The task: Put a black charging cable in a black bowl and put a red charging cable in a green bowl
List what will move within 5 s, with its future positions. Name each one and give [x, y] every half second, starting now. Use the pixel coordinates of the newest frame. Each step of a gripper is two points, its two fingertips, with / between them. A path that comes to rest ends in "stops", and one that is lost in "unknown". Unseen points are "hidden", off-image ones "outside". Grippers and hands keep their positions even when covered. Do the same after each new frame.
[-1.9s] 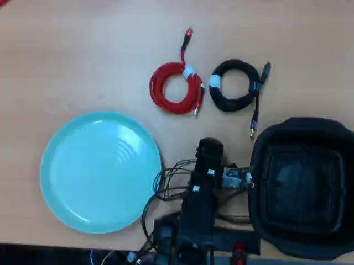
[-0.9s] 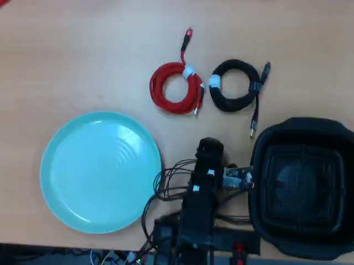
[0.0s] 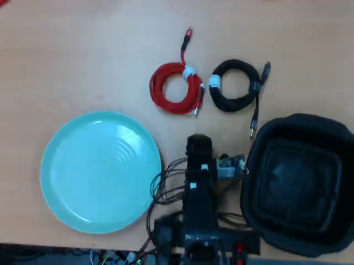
black coiled charging cable: [238, 88] [238, 88] [238, 88] [238, 88] [238, 88] [238, 88] [238, 88] [238, 87] [232, 75] [262, 82] [306, 143]
black robot gripper: [199, 137]/[199, 141] [196, 126]/[196, 132] [199, 109]/[199, 125] [206, 103]/[205, 121] [214, 98]/[212, 118] [221, 93]/[218, 114] [225, 94]/[222, 110] [229, 94]/[226, 107] [222, 84]/[220, 95] [240, 91]/[237, 99] [277, 151]/[270, 155]

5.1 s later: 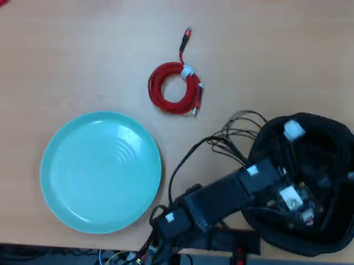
black coiled charging cable: [315, 158] [310, 173] [305, 169] [302, 168] stops
red coiled charging cable: [176, 85] [176, 85] [176, 85] [176, 85] [176, 85] [176, 85] [176, 85] [175, 85] [173, 85] [170, 85] [163, 82]
black robot gripper: [285, 165]/[278, 168] [289, 175]/[278, 179] [291, 172]/[275, 179] [256, 128]/[244, 144] [195, 88]/[196, 110] [171, 86]/[176, 109] [172, 99]/[177, 119] [167, 99]/[173, 119] [166, 99]/[171, 114] [165, 98]/[168, 109] [160, 97]/[163, 106]

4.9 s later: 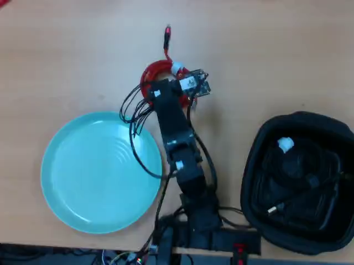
red coiled charging cable: [168, 83] [144, 78] [107, 126] [104, 141] [100, 155] [98, 163] stops
black robot gripper: [164, 96]/[166, 105] [143, 99]/[148, 108] [113, 145]/[120, 150] [107, 156]/[118, 162] [101, 168]/[117, 173] [105, 163]/[122, 170] [125, 133]/[138, 146] [160, 114]/[167, 131] [197, 113]/[198, 127] [201, 111]/[201, 123] [204, 109]/[204, 119]

